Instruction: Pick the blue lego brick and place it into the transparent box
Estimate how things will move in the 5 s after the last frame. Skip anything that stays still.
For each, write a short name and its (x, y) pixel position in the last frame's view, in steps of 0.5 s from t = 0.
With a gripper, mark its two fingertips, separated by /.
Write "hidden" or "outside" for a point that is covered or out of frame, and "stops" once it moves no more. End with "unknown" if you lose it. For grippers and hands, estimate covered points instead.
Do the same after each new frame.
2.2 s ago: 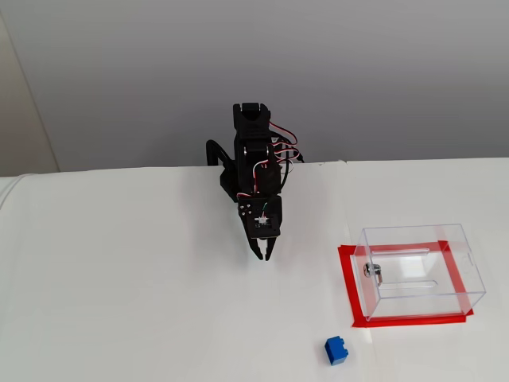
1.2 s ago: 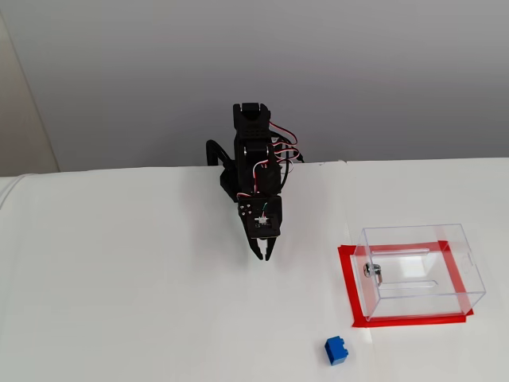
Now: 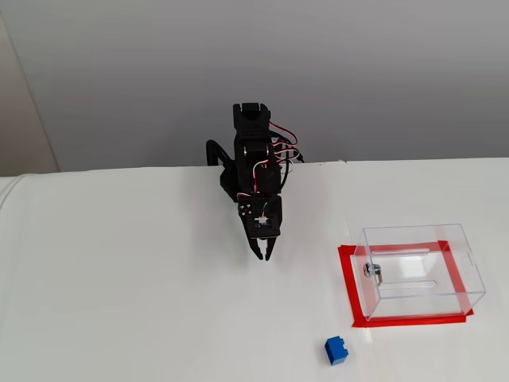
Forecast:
black robot gripper: (262, 259)/(267, 259) (262, 259)/(267, 259) (262, 259)/(267, 259) (262, 259)/(267, 259) (262, 259)/(267, 259) (262, 259)/(267, 259) (270, 258)/(276, 258) (278, 257)/(284, 257) (283, 254)/(288, 254) (288, 254)/(294, 253) (298, 267)/(305, 266)

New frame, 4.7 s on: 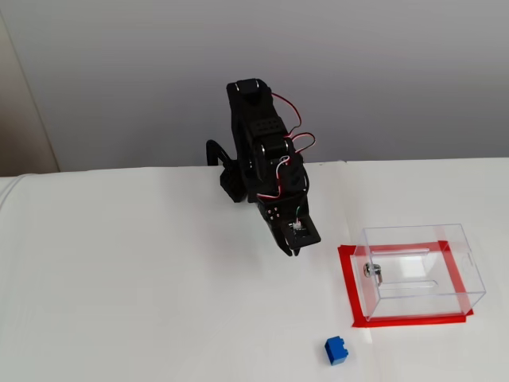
blue lego brick: (336, 350) (336, 350) (336, 350) (336, 350) (336, 350) (336, 350) (336, 350) (338, 350) (341, 350) (344, 349) (344, 340)
black robot gripper: (290, 255)/(297, 255) (303, 275)/(310, 274) (294, 302)/(319, 295) (295, 323)/(330, 312) (304, 336)/(339, 326) (315, 346)/(350, 337) (321, 351)/(355, 342) (323, 354)/(354, 345) (329, 354)/(353, 347) (334, 355)/(353, 349) (335, 346)/(353, 340)

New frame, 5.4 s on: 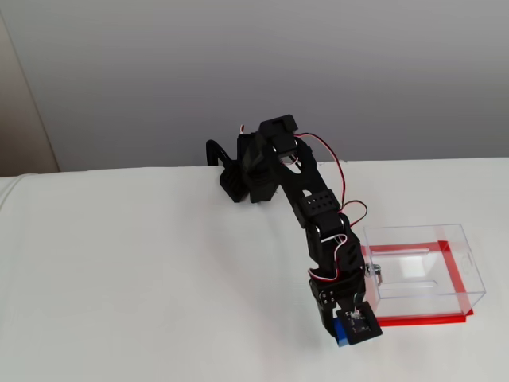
blue lego brick: (344, 331) (356, 296) (369, 260) (377, 253) (381, 265) (386, 278) (388, 282) stops
black robot gripper: (335, 337)/(353, 331) (351, 304)/(366, 296) (367, 272)/(379, 260) (383, 257)/(395, 243) (398, 254)/(412, 237) (414, 250)/(430, 232) (422, 245)/(436, 230) (426, 239)/(436, 229) (384, 219)/(389, 217) (312, 218)/(318, 217) (279, 232)/(285, 232)

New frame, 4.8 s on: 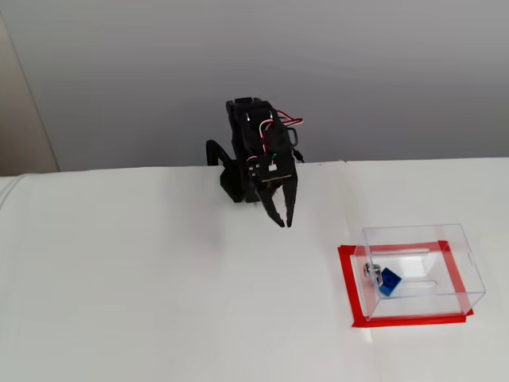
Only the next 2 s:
black robot gripper: (283, 226)/(289, 226) (273, 241)/(279, 241) (264, 256)/(269, 256) (260, 259)/(266, 260) (258, 259)/(264, 260)

